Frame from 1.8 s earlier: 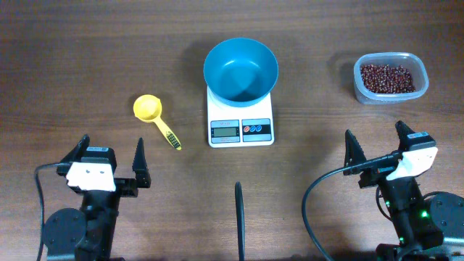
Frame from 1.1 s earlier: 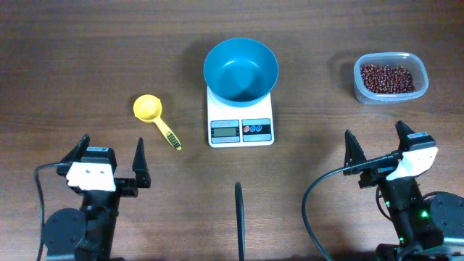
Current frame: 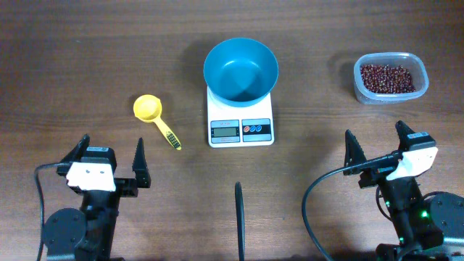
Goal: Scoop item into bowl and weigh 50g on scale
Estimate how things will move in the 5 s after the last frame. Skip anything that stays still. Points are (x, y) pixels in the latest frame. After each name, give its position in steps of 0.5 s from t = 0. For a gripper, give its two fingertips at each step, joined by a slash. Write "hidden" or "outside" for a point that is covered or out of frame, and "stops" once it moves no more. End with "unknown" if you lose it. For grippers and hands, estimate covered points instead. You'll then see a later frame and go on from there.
yellow measuring scoop: (154, 119) (154, 119) (154, 119) (154, 119) (154, 119) (153, 119) (152, 119) (142, 121) (139, 146) (150, 146) (168, 128)
robot's left gripper: (87, 139)/(138, 141) (87, 134)/(139, 138) (64, 118)/(124, 122) (97, 118)/(149, 129) (80, 110)/(123, 88) (109, 131)/(143, 109) (136, 119)/(144, 113) (138, 123)/(139, 122) (105, 151)/(105, 150) (132, 158)/(132, 157) (156, 142)/(157, 141)
robot's right gripper: (347, 130)/(395, 122) (347, 130)/(395, 122) (347, 130)/(395, 122) (347, 130)/(395, 122) (347, 130)/(395, 122) (347, 130)/(395, 122) (347, 130)/(395, 122) (347, 130)/(395, 122) (347, 130)/(395, 122) (347, 130)/(395, 122) (315, 159)/(321, 154)

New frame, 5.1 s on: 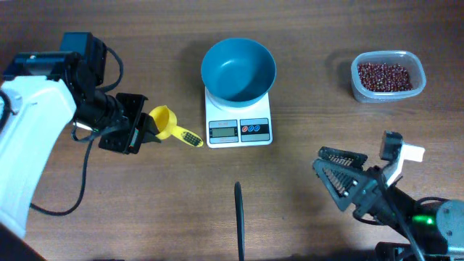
yellow measuring scoop: (173, 125) (177, 110) (175, 97) (187, 60) (207, 57) (223, 73) (225, 74) (230, 82) (231, 81) (231, 81) (297, 48)
robot's left gripper: (160, 140)/(160, 139) (164, 128)/(164, 127) (164, 106)/(164, 105) (161, 70)/(161, 69) (191, 65)/(191, 64) (206, 81)/(206, 80) (211, 83)/(211, 82) (215, 91)/(215, 90) (215, 88)/(216, 87) (213, 95)/(219, 79) (199, 39)/(244, 17)
robot's right gripper: (318, 162)/(321, 151) (320, 125)/(316, 141) (284, 98)/(290, 116) (259, 79)/(269, 91) (241, 73)/(251, 81) (239, 79)/(245, 82) (238, 84)/(241, 85) (238, 89)/(241, 90) (238, 91)/(239, 91) (239, 91)/(239, 91) (291, 56)/(291, 56)

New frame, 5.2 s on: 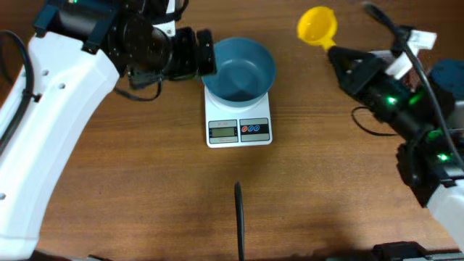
yellow measuring scoop: (323, 35) (392, 45) (408, 39) (420, 34) (426, 30) (426, 30) (426, 30) (423, 30) (416, 31) (408, 31) (407, 31)
robot's left gripper: (163, 73)/(213, 61) (161, 76)/(210, 79) (221, 126)/(221, 126) (237, 135)/(237, 135) (246, 126)/(246, 126) (246, 128)/(246, 128) (248, 125)/(248, 125) (238, 135)/(238, 135) (112, 60)/(174, 75) (130, 69)/(182, 82) (229, 125)/(229, 125)
robot's right gripper: (330, 52)/(330, 52) (399, 57)/(400, 57) (417, 47)/(418, 47) (421, 47)/(421, 47) (427, 44)/(427, 44) (427, 44)/(427, 44) (427, 44)/(428, 44) (427, 44)/(428, 44) (412, 46)/(412, 46) (408, 35)/(408, 35) (404, 36)/(404, 36)

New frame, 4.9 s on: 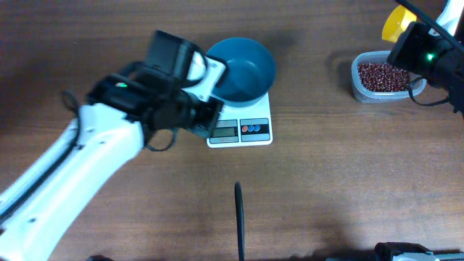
yellow measuring scoop: (407, 31) (408, 30) (408, 29) (409, 27) (409, 27) (407, 30) (412, 25) (427, 20) (433, 20) stops
robot's left gripper: (216, 114)/(216, 114) (251, 123)/(251, 123) (246, 126)/(246, 126) (246, 124)/(246, 124) (242, 120)/(242, 120) (85, 51)/(146, 58) (184, 78)/(196, 82) (241, 118)/(241, 118) (247, 132)/(247, 132) (247, 125)/(247, 125) (246, 127)/(246, 127)
robot's right gripper: (404, 38)/(404, 38) (404, 36)/(405, 36) (406, 36)/(406, 36) (407, 32)/(407, 32) (408, 30)/(408, 30) (400, 38)/(400, 38) (407, 34)/(407, 34) (429, 29)/(429, 29) (431, 29)/(431, 29) (431, 29)/(431, 29) (433, 25)/(433, 25)

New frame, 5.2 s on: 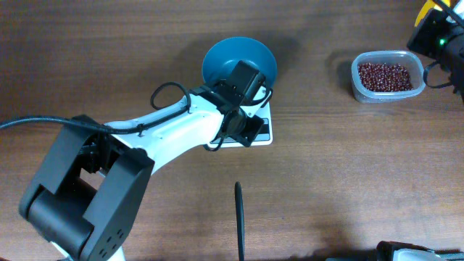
yellow measuring scoop: (435, 16) (434, 15) (434, 15) (434, 15) (435, 14) (435, 13) (431, 27) (417, 36) (392, 56) (380, 67) (395, 78)
robot's left gripper: (246, 126)/(246, 126) (249, 119)/(249, 119) (247, 118)/(247, 118) (244, 131)/(244, 131) (247, 127)/(247, 127) (247, 111)/(247, 111) (161, 58)/(163, 58) (156, 95)/(173, 104) (149, 102)/(182, 135) (153, 101)/(182, 139) (153, 101)/(182, 139)
robot's right gripper: (432, 25)/(432, 25) (432, 25)/(432, 25) (432, 25)/(432, 25) (433, 22)/(433, 23) (433, 22)/(433, 23) (433, 21)/(433, 22) (432, 25)/(432, 25) (409, 42)/(409, 43) (388, 65)/(388, 65) (385, 69)/(385, 69) (391, 81)/(391, 81)

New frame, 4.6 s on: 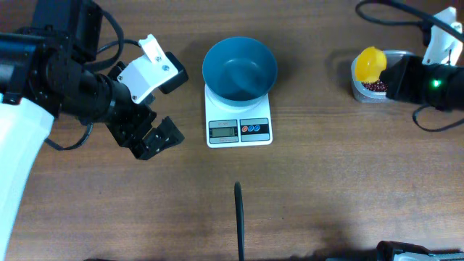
yellow measuring scoop: (379, 68) (401, 82) (422, 71) (430, 50) (422, 52) (416, 58) (409, 63) (410, 65) (403, 76) (397, 78) (397, 79)
robot's right gripper: (383, 77)/(384, 77) (392, 81)/(392, 81) (426, 104)/(426, 104) (463, 32)/(463, 32) (417, 55)/(418, 55) (419, 58)/(420, 58) (410, 60)/(410, 60) (406, 66)/(406, 66) (397, 74)/(397, 74) (388, 82)/(388, 82) (393, 86)/(393, 86)

